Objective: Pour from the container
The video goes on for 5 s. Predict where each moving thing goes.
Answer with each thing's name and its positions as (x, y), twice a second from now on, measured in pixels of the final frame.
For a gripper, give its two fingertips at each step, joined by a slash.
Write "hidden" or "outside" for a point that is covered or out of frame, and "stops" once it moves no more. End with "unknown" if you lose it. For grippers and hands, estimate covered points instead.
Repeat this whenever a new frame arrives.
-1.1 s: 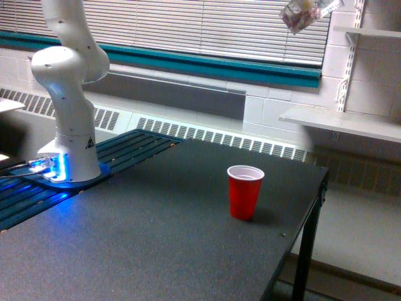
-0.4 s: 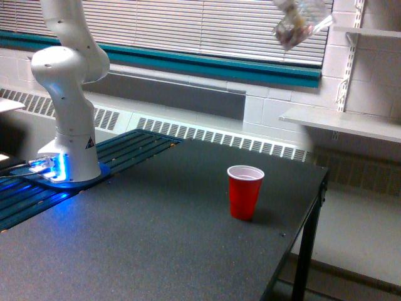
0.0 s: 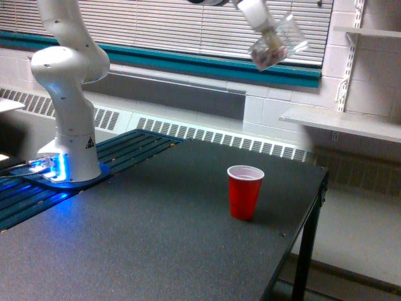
clear plastic cup: (278, 43) (258, 66) (247, 86) (238, 101) (229, 114) (223, 120) (221, 124) (215, 126) (212, 127) (215, 126) (216, 125)
pink wrapped candies: (268, 56) (247, 77) (237, 97) (228, 110) (219, 122) (214, 127) (212, 130) (207, 131) (203, 131) (206, 130) (210, 131)
gripper: (277, 52)/(277, 52) (255, 77)/(255, 76) (246, 96)/(246, 95) (237, 113)/(238, 112) (226, 121)/(226, 120) (223, 129)/(223, 127) (220, 130)/(220, 129) (212, 131)/(212, 130) (210, 131)/(210, 130) (213, 131)/(213, 130) (214, 128)/(214, 127)

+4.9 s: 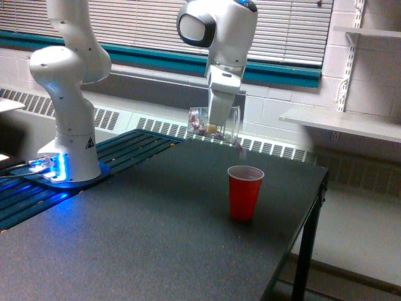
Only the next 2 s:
pink wrapped candies: (209, 130) (213, 132) (225, 143) (237, 153) (249, 163)

